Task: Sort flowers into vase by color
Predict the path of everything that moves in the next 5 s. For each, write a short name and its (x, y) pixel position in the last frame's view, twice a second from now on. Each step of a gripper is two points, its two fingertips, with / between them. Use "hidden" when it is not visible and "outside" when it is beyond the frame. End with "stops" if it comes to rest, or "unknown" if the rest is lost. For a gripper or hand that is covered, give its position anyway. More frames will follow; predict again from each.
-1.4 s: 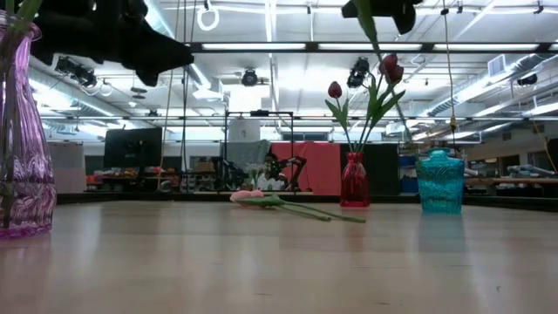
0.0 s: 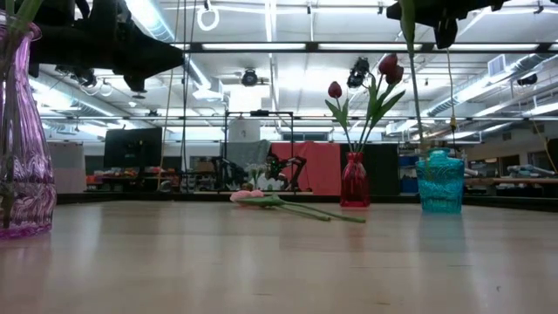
pink tulip with green stem: (412, 58) (412, 59) (412, 60) (409, 57) (420, 40) (430, 40) (431, 57) (432, 73) (420, 88) stops
robot's right gripper: (387, 13)/(387, 14) (387, 13)/(387, 14) (387, 13)/(387, 14) (385, 14)/(386, 15) outside outside (426, 12)/(427, 12) (419, 34)/(420, 40) (435, 49)/(436, 59) (434, 61)/(432, 73) (407, 93)/(408, 104)

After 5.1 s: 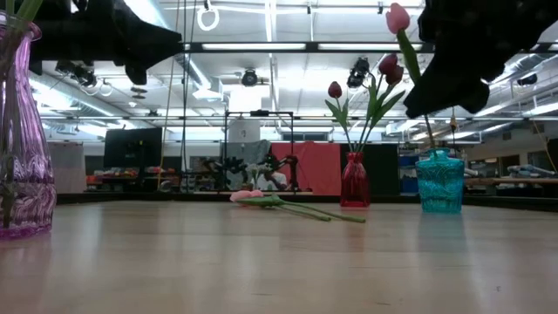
pink tulip with green stem: (288, 205) (280, 206) (271, 206) (263, 207) (265, 192) (266, 177) (310, 208) stops
pink tulip with green stem: (281, 205) (277, 205) (273, 205) (269, 205) (283, 206) (298, 207) stops
robot's left gripper: (184, 47)/(183, 38) (184, 41)/(181, 31) (187, 49)/(184, 38) (189, 51)/(187, 39) (197, 55)/(193, 42) (191, 10)/outside (214, 74)/(208, 58) (218, 69)/(211, 53) (218, 69)/(211, 53) (217, 68)/(211, 52) (215, 62)/(208, 45)
robot's right gripper: (406, 105)/(408, 115) (375, 148)/(380, 156) (348, 215)/(355, 217) (354, 236)/(355, 236) (366, 156)/(366, 156) (373, 57)/(373, 57) (348, 75)/(349, 78) (287, 160)/(300, 162) (288, 196)/(301, 193) (311, 214)/(317, 212) (311, 207)/(311, 207)

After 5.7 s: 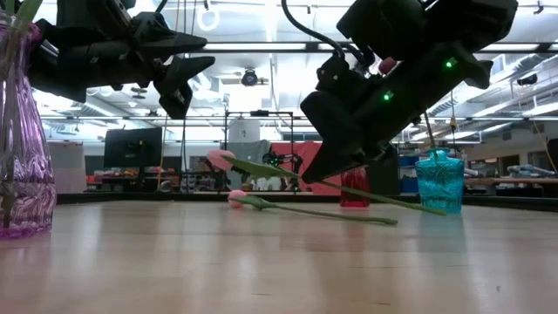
pink tulip with green stem: (307, 179) (305, 172) (317, 81) (356, 19) (384, 0) hidden (416, 1) (375, 8) (314, 3) (295, 3) (276, 3)
robot's left gripper: (215, 60)/(208, 43) (215, 60)/(208, 43) (213, 57)/(205, 40) (215, 61)/(208, 44) (233, 39)/(227, 23) (194, 28)/(189, 14) (189, 58)/(184, 45) (229, 79)/(226, 66) (259, 55)/(253, 40) (258, 43)/(250, 26) (257, 36)/(247, 19)
robot's right gripper: (306, 178)/(306, 178) (304, 173)/(304, 173) (314, 82)/(314, 82) (336, 15)/(336, 15) outside outside outside (373, 5)/(373, 5) (312, 3)/(312, 3) (284, 9)/(284, 9) (280, 14)/(280, 15)

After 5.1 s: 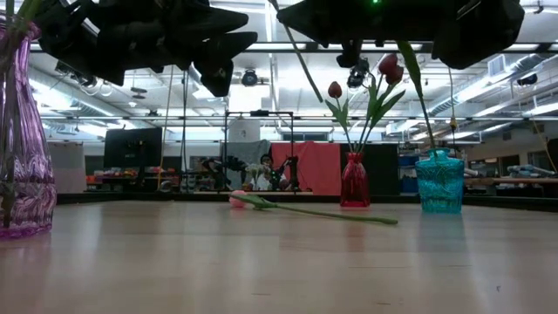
pink tulip with green stem: (274, 3) (274, 3) (274, 3) (274, 2) (275, 1) (277, 0) (278, 0) (277, 0) (277, 3) (277, 20) (284, 25)
robot's left gripper: (257, 36)/(248, 19) (257, 36)/(248, 19) (257, 37)/(248, 19) (257, 37)/(248, 20) (287, 34)/(280, 16) (294, 60)/(294, 48) (294, 54)/(296, 41) (302, 36)/(304, 21) (305, 47)/(305, 45) (293, 89)/(293, 88) (282, 107)/(282, 106)
robot's right gripper: (280, 15)/(280, 15) (279, 15)/(280, 16) (280, 15)/(280, 15) (280, 15)/(280, 15) (279, 14)/(279, 14) (281, 6)/(281, 6) outside outside outside (272, 9)/(277, 19) (273, 20)/(279, 28)

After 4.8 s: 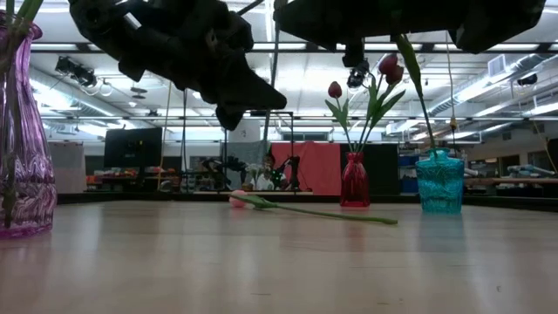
pink tulip with green stem: (277, 31) (295, 17) (312, 3) (403, 3) (443, 36) (442, 42) (436, 49) (432, 62) (427, 76) (426, 79) (425, 81)
robot's left gripper: (286, 103)/(286, 103) (281, 109)/(281, 109) (279, 102)/(276, 88) (248, 80)/(241, 62) (239, 87)/(233, 69) (241, 86)/(237, 69) (241, 87)/(237, 69) (241, 88)/(237, 70) (239, 93)/(235, 75) (238, 93)/(233, 74) (233, 105)/(228, 87)
robot's right gripper: (275, 15)/(281, 24) (273, 26)/(274, 28) (295, 7)/(295, 7) outside (443, 38)/(443, 38) (440, 39)/(440, 39) (431, 49)/(431, 49) (421, 63)/(424, 66) (425, 70)/(429, 77) (434, 55)/(437, 62) (466, 14)/(458, 36)

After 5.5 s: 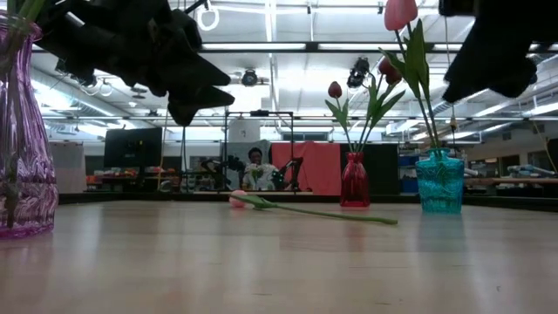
pink tulip with green stem: (295, 208) (295, 208) (295, 208) (292, 208) (282, 204) (288, 159) (284, 81) (265, 29) (271, 13) (295, 6) (318, 0)
robot's left gripper: (234, 102)/(229, 83) (241, 92)/(239, 72) (224, 92)/(222, 75) (224, 104)/(222, 87) (223, 101)/(219, 83) (229, 89)/(225, 69) (262, 78)/(257, 52) (266, 31)/(260, 2) (275, 20)/(273, 6) (303, 31)/(303, 30) (345, 24)/(345, 23)
robot's right gripper: (451, 81)/(448, 99) (389, 153)/(395, 163) (361, 189)/(371, 191) (370, 231)/(377, 228) (387, 231)/(387, 231) (389, 157)/(389, 157) (359, 90)/(359, 90) (339, 33)/(339, 33) (337, 32)/(338, 32) outside (426, 1)/(425, 14)

